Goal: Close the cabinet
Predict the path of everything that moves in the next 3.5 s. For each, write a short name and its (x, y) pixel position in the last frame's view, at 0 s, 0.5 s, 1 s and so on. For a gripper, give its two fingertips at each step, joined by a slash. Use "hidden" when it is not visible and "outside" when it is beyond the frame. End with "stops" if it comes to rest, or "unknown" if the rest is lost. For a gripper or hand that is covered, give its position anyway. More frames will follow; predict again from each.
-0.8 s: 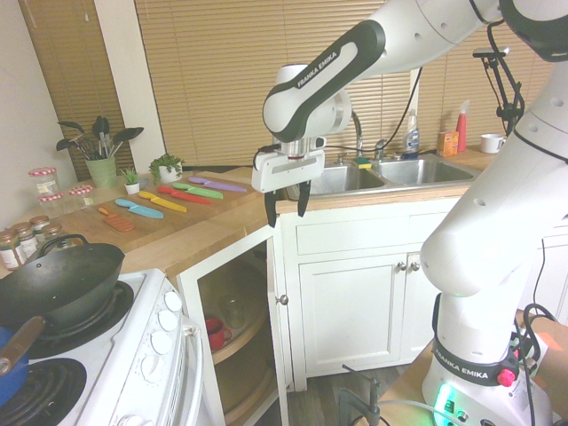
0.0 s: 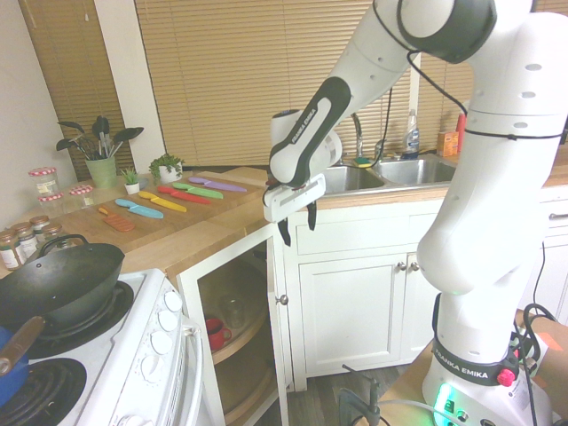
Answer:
white cabinet door with silver knob: (278, 343) (278, 343) (278, 343) (278, 343) (278, 343) (275, 343) (264, 340) (254, 337)
robot gripper: (288, 245)/(312, 229) (290, 261)/(308, 245) (292, 277)/(306, 259) (290, 278)/(300, 263) (288, 277)/(295, 266) (281, 275)/(286, 270) (260, 279)/(264, 275) (241, 282)/(245, 280)

